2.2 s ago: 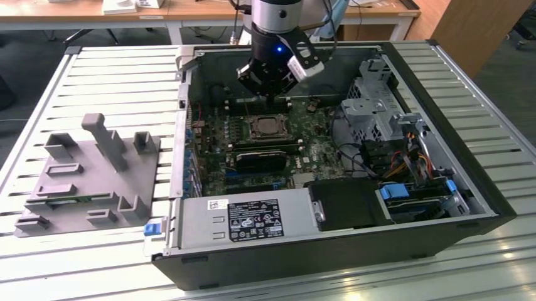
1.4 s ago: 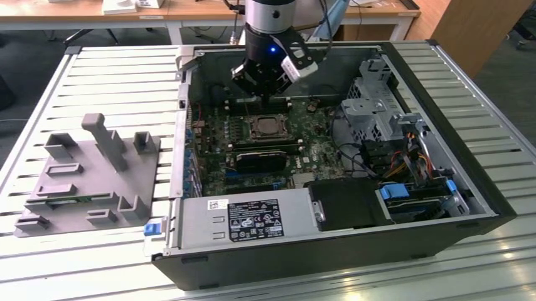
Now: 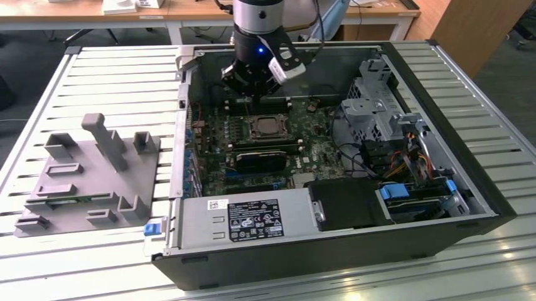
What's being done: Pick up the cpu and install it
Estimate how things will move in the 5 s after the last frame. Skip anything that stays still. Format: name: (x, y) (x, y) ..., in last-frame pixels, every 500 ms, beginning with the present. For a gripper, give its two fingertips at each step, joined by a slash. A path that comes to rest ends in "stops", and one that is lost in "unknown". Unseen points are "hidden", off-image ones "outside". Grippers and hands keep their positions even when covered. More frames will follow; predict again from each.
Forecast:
gripper: (256, 115)/(256, 115) (250, 115)/(250, 115) (246, 115)/(245, 115) (242, 116)/(242, 116) (239, 116)/(239, 116) (238, 115)/(238, 115) (238, 112)/(237, 112) stops

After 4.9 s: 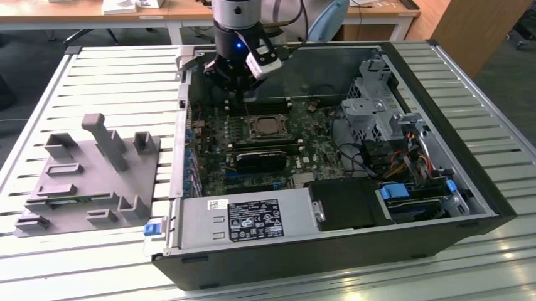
metal CPU socket lever: (246, 109) (246, 109) (246, 109) (246, 109) (247, 108) (248, 107) (258, 108) (265, 110) stops
gripper: (240, 110)/(240, 110) (241, 109)/(240, 109) (240, 109)/(240, 109) (238, 108)/(238, 108) (239, 105)/(238, 105) (244, 104)/(244, 104) (248, 104)/(248, 104) stops

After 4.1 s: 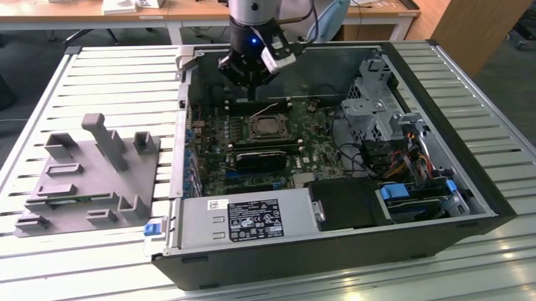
gripper: (251, 104)/(251, 104) (252, 106)/(252, 106) (253, 104)/(252, 104) (257, 106)/(257, 106) (259, 109)/(259, 109) (261, 110)/(260, 110) (262, 111)/(262, 111) (263, 110)/(263, 111) (265, 111)/(265, 111) stops

